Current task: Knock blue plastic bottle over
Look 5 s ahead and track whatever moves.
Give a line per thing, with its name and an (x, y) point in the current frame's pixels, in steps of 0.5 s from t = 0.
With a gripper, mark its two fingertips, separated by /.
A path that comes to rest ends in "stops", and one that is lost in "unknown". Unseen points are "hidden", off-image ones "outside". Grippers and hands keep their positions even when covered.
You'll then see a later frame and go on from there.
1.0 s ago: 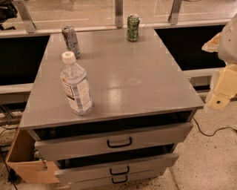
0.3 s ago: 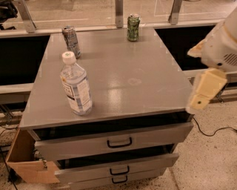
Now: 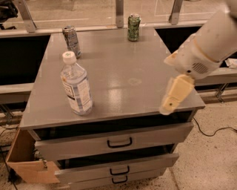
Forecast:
clear plastic bottle with blue label: (76, 85) (76, 85) (76, 85) (76, 85) (76, 85) (76, 85) (74, 86) (83, 78) (100, 65) (115, 64) (130, 63)
robot gripper with yellow fingers: (163, 112)/(164, 61) (136, 112)/(141, 65) (118, 113)/(125, 67) (100, 113)/(111, 67) (82, 113)/(97, 67) (67, 110)/(84, 70) (58, 101)/(70, 79) (69, 90)/(79, 72) (88, 77)/(96, 60) (105, 77)/(111, 60) (123, 77)/(125, 60)

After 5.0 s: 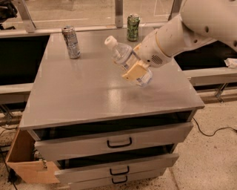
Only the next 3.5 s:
clear plastic bottle with blue label: (130, 63) (131, 67) (128, 72) (124, 77) (123, 78) stops
robot gripper with yellow fingers: (123, 77)/(125, 60) (125, 81)/(125, 64) (121, 83)/(122, 67) (116, 88)/(118, 70) (117, 93)/(121, 62) (127, 93)/(132, 52) (149, 86)/(153, 46) (164, 82)/(167, 42)

